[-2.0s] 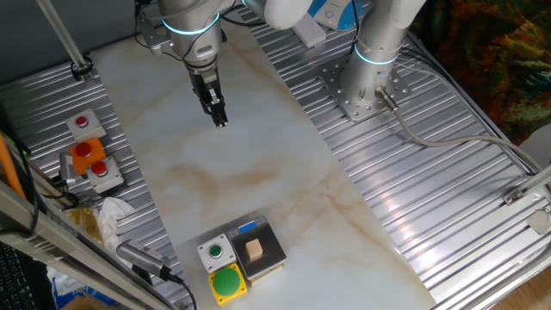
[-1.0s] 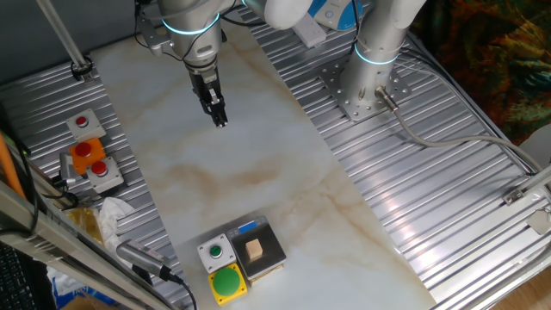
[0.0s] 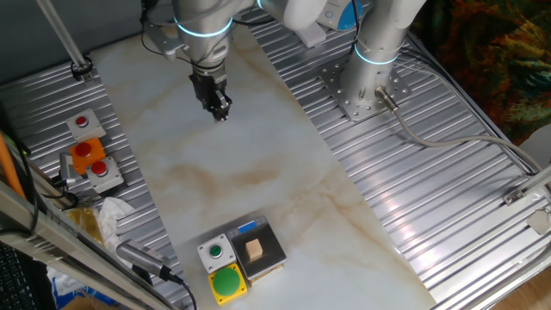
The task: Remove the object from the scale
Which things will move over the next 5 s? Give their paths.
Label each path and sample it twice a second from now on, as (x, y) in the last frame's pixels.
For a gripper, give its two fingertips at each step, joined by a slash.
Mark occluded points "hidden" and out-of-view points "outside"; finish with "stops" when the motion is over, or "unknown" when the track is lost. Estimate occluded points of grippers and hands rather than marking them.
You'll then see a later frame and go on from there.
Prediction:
gripper: (219, 121)/(206, 107) (213, 115)/(212, 114) (212, 114)/(212, 114) (212, 114)/(212, 114) (227, 128)/(227, 128) (230, 146)/(230, 146) (225, 154)/(225, 154) stops

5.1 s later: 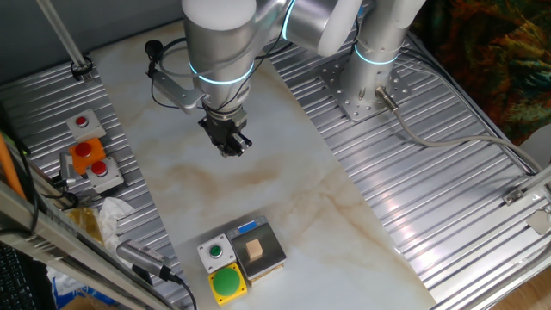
gripper: (226, 153)/(226, 153) (226, 153)/(226, 153) (226, 154)/(226, 154) (226, 153)/(226, 153) (228, 157)/(228, 157) (241, 179)/(241, 179) (248, 191)/(248, 191) (258, 199)/(258, 199) (263, 226)/(263, 226) (261, 228)/(261, 228) (263, 234)/(261, 232)

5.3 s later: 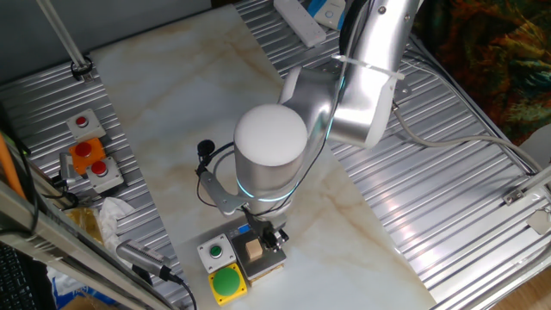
gripper: (267, 242)/(261, 233) (271, 250)/(256, 230) (271, 254)/(257, 234) (270, 255)/(257, 235) (266, 250)/(260, 240) (265, 248)/(261, 242) (266, 248)/(261, 241) (270, 252)/(255, 237) (262, 262)/(242, 247) (259, 258)/(238, 245) (259, 257)/(237, 245)

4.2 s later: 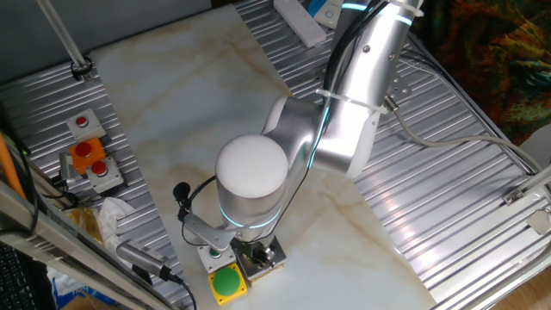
small wooden cube: (251, 253) (252, 253) (252, 253) (253, 253) (254, 253) (246, 238) (231, 201) (219, 172) (211, 153) (212, 155) (214, 158)
gripper: (260, 262)/(240, 248) (259, 257)/(237, 244) (259, 257)/(237, 245) (253, 254)/(243, 248) (253, 254)/(243, 248) (247, 241)/(237, 235) (234, 203)/(224, 198) (223, 171)/(213, 166) (216, 158)/(206, 154) stops

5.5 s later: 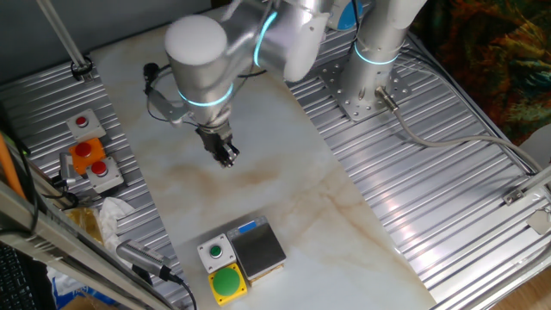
small wooden cube: (224, 162) (226, 175) (230, 183) (232, 189) stops
gripper: (225, 166)/(219, 159) (226, 178)/(220, 171) (229, 186)/(223, 179) (231, 192)/(224, 185) (233, 195)/(226, 188) (234, 197)/(228, 190) (235, 200)/(227, 191) (235, 196)/(226, 185) (233, 177)/(223, 167) (232, 162)/(222, 152) (225, 157)/(220, 152)

